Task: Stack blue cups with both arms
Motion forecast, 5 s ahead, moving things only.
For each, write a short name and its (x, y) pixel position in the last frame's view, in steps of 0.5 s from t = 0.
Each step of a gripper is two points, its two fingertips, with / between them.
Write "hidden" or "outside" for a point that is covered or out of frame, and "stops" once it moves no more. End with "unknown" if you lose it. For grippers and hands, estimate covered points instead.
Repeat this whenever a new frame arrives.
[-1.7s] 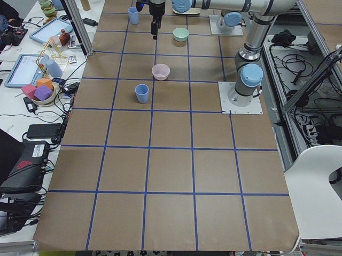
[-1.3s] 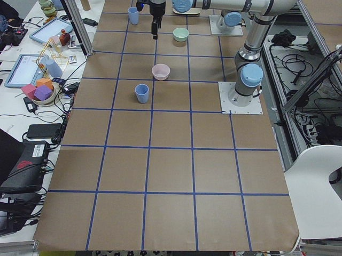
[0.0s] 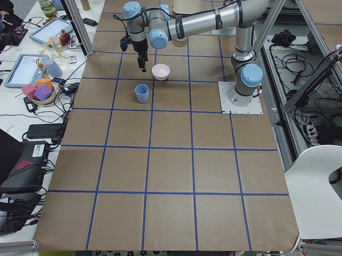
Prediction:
blue cup: (142, 93) (142, 93) (142, 93) (141, 86) (138, 68) (150, 49) (161, 47) (171, 48) (176, 49) stops
robot's left gripper: (145, 72)/(147, 61) (142, 85)/(143, 75) (143, 89)/(144, 82) (142, 85)/(142, 85) (137, 65)/(137, 65) (149, 41)/(149, 41) (171, 41)/(171, 40) (176, 43)/(176, 41) (169, 33)/(168, 25) (159, 30)/(159, 18) (156, 38)/(157, 27)

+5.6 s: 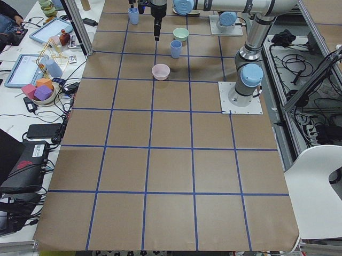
blue cup: (133, 15) (133, 14) (134, 12) (140, 15) (152, 22) (161, 27) (170, 33) (174, 36) (175, 38) (176, 43) (176, 43)
robot's right gripper: (133, 7)/(136, 1) (135, 10)/(136, 7) (134, 8)/(135, 7) (140, 8)/(140, 8) (160, 18)/(160, 17) (171, 25)/(171, 25) (174, 28)/(174, 27) (176, 30)/(176, 30) (176, 31)/(176, 30) (171, 28)/(172, 21) (157, 4)/outside

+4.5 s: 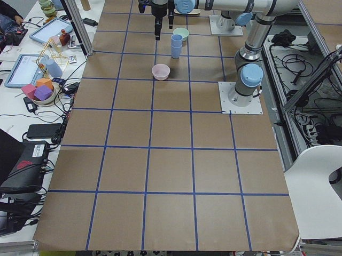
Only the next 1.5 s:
robot's right gripper: (172, 29)/(172, 22) (158, 5)/outside outside outside

